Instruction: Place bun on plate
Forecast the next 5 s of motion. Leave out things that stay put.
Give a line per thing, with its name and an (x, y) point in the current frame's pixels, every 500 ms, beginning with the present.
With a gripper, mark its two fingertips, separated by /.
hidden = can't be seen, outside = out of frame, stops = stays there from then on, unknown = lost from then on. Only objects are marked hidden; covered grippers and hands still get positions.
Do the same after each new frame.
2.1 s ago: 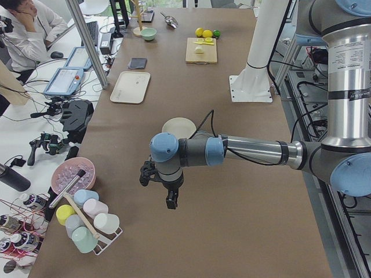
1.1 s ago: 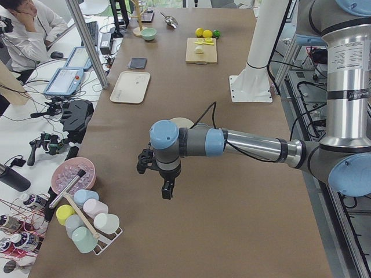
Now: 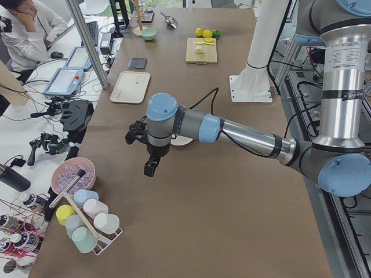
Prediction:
round cream plate: (179, 131) (179, 131) (179, 131) (179, 131) (179, 131) (179, 131) (179, 130) (177, 124) (175, 118) (175, 107) (178, 90)
robot's left gripper: (151, 175)/(161, 157) (142, 172)/(154, 155) (149, 164)/(160, 147) (154, 160)/(161, 143) (161, 158)/(166, 143) (168, 155)/(172, 140) (173, 152)/(176, 139) (176, 150)/(177, 142) (175, 138)/(175, 137) (173, 115)/(173, 114) (178, 98)/(178, 98)
robot's right gripper: (193, 6)/(192, 0) (188, 2)/outside (188, 4)/(186, 1) (187, 9)/(186, 5) (186, 17)/(186, 13) stops

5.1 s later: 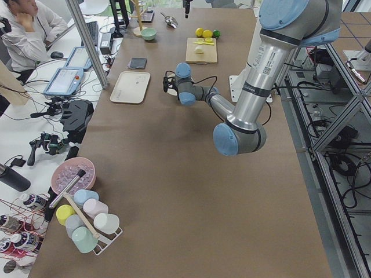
small pale bun: (199, 50) (199, 50) (199, 50) (199, 50) (199, 50) (199, 50) (199, 50) (195, 56) (191, 63) (187, 70) (183, 79)
robot's left gripper: (180, 96)/(180, 96) (184, 96)/(184, 95) (180, 98)/(180, 88) (163, 103)/(164, 89) (145, 122)/(149, 107) (139, 129)/(144, 114) (139, 131)/(145, 116) stops
robot's right gripper: (186, 20)/(186, 15) (186, 21)/(186, 16) (188, 25)/(188, 20) (190, 38)/(191, 33) (196, 48)/(197, 42) (197, 54)/(198, 49) (198, 55)/(198, 50) (198, 54)/(198, 53) (193, 59)/(193, 58) (186, 72)/(187, 71) (181, 86)/(183, 82)

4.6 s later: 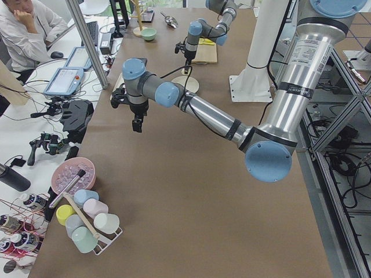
small pale bun: (186, 71) (182, 80) (181, 84) stops
robot's left gripper: (140, 132)/(145, 117) (140, 133)/(145, 118) (139, 135)/(144, 120) (139, 161)/(145, 143) (167, 206)/(172, 185) (176, 206)/(178, 184) (174, 201)/(176, 180) stops
robot's right gripper: (185, 75)/(186, 74) (181, 87)/(183, 81) (180, 85)/(183, 78) (174, 74)/(178, 67) (168, 56)/(171, 50) (166, 32)/(168, 26) (181, 16)/(180, 10) (193, 11)/(192, 5) (191, 7)/(192, 2) (192, 3)/outside (192, 2)/outside

